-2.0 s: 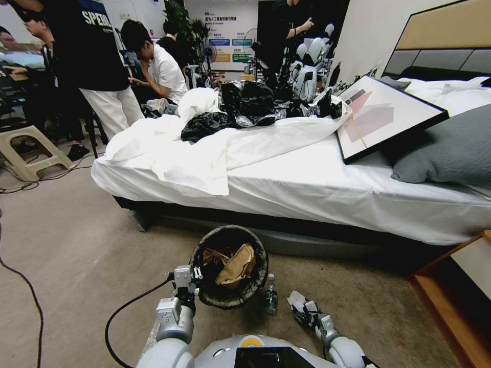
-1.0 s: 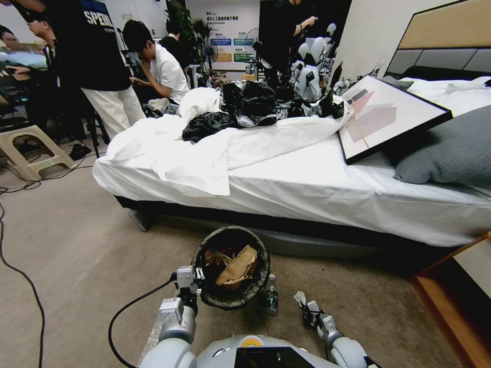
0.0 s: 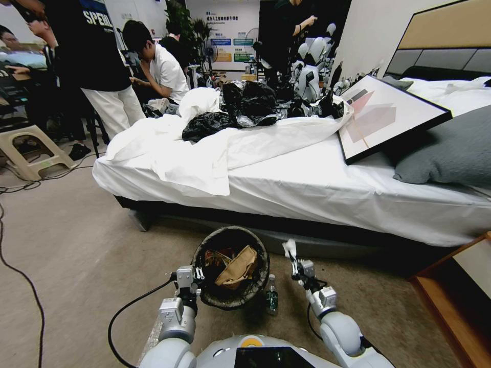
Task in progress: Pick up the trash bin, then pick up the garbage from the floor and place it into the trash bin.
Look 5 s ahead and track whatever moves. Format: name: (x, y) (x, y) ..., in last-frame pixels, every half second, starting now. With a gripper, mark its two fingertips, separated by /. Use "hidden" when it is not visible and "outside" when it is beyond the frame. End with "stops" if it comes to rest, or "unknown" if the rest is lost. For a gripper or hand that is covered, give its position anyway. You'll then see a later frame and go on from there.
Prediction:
trash bin with black liner: (230, 268) (232, 269) (233, 270) (236, 271) (238, 272) (241, 273) (242, 273) (240, 273) (235, 271) (229, 269) (227, 268)
crumpled white tissue: (290, 248) (271, 250) (253, 252) (242, 253) (240, 257) (231, 274) (230, 278) (229, 278) (225, 276) (219, 273) (217, 272)
crumpled brown paper bag: (238, 267) (238, 268) (239, 269) (241, 270) (243, 271) (246, 272) (248, 272) (246, 272) (243, 270) (238, 267) (236, 266)
robot's left gripper: (199, 257)/(199, 257) (201, 258)/(201, 258) (202, 259)/(203, 259) (204, 260)/(205, 260) (207, 260)/(207, 260) (210, 261)/(210, 261) (210, 261)/(211, 261) (209, 261)/(209, 261) (205, 260)/(205, 260) (197, 258)/(198, 257) (195, 257)/(195, 257)
robot's right gripper: (291, 261)/(291, 261) (271, 225)/(271, 225) (246, 248)/(246, 248) (241, 259)/(241, 259) (243, 256)/(237, 263) (250, 252)/(233, 272) (253, 251)/(232, 274) (255, 243)/(232, 267) (295, 209)/(261, 224) (319, 220)/(284, 227) (315, 222)/(282, 229)

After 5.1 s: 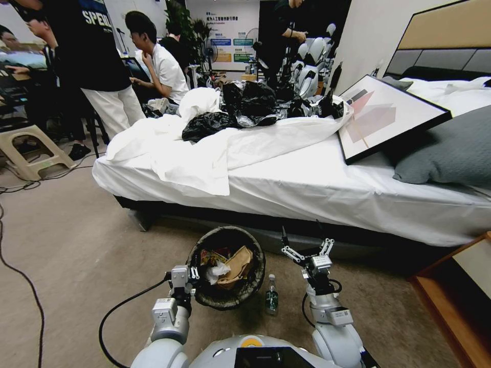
plastic bottle with green label: (272, 296) (272, 296) (272, 296) (272, 296) (272, 296) (272, 296) (273, 295) (278, 290) (283, 252) (281, 215) (256, 220)
robot's right gripper: (315, 221)/(282, 228) (312, 232)/(285, 235) (300, 266)/(279, 271) (292, 282)/(273, 288) (282, 286)/(263, 292) (275, 288)/(259, 292) (276, 289)/(269, 291) (278, 284)/(273, 285) (284, 257)/(279, 258) (283, 198)/(277, 201) (253, 212)/(246, 218)

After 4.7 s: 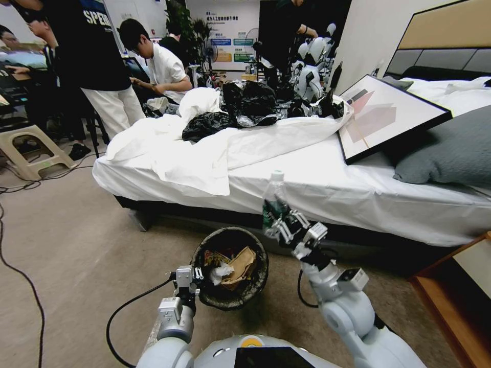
plastic bottle with green label: (275, 205) (243, 230) (231, 245) (232, 256) (233, 267) (228, 275) (226, 276) (224, 276) stops
robot's right gripper: (273, 199)/(266, 203) (241, 224)/(234, 231) (228, 239)/(222, 245) (228, 254)/(222, 260) (237, 250)/(221, 266) (242, 240)/(219, 264) (265, 206)/(233, 231) (327, 196)/(290, 204) (321, 205)/(287, 211) stops

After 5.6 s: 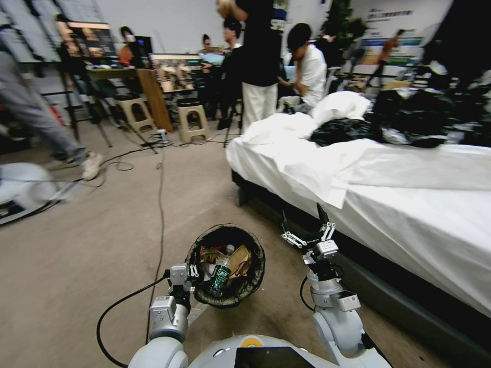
trash bin with black liner: (226, 265) (226, 265) (226, 265) (226, 265) (226, 265) (214, 263) (202, 261) (195, 270) (196, 280) (199, 284) (200, 284)
crumpled white tissue: (213, 271) (213, 270) (213, 270) (213, 270) (213, 271) (201, 271) (189, 271) (181, 282) (182, 293) (187, 296) hidden
plastic bottle with green label: (221, 272) (221, 272) (222, 271) (222, 271) (222, 271) (211, 270) (200, 269) (193, 278) (194, 288) stops
crumpled brown paper bag: (238, 262) (238, 262) (238, 261) (238, 261) (239, 261) (226, 260) (214, 260) (208, 269) (209, 279) stops
robot's left gripper: (194, 254)/(194, 254) (194, 254)/(194, 254) (194, 253)/(194, 253) (195, 253)/(195, 253) (195, 253)/(196, 253) (188, 250)/(189, 250) (169, 248)/(169, 248) (164, 268)/(164, 268) (166, 278)/(167, 278) (172, 280)/(172, 280) (173, 281)/(174, 281)
robot's right gripper: (316, 205)/(282, 213) (312, 206)/(278, 214) (311, 207)/(278, 215) (308, 208)/(275, 216) (308, 208)/(274, 216) (306, 209)/(273, 217) (305, 210)/(271, 219) (304, 210)/(271, 219) (301, 212)/(268, 221) stops

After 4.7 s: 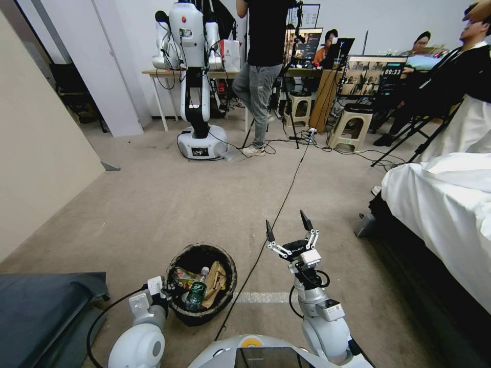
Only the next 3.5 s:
trash bin with black liner: (200, 284) (199, 284) (196, 282) stops
plastic bottle with green label: (197, 292) (192, 290) (189, 290) stops
crumpled brown paper bag: (213, 283) (209, 282) (207, 282) stops
robot's left gripper: (172, 281)/(172, 281) (171, 281)/(178, 278) (165, 281)/(184, 274) (165, 268)/(186, 261) (153, 232)/(187, 233) (150, 227)/(186, 229) stops

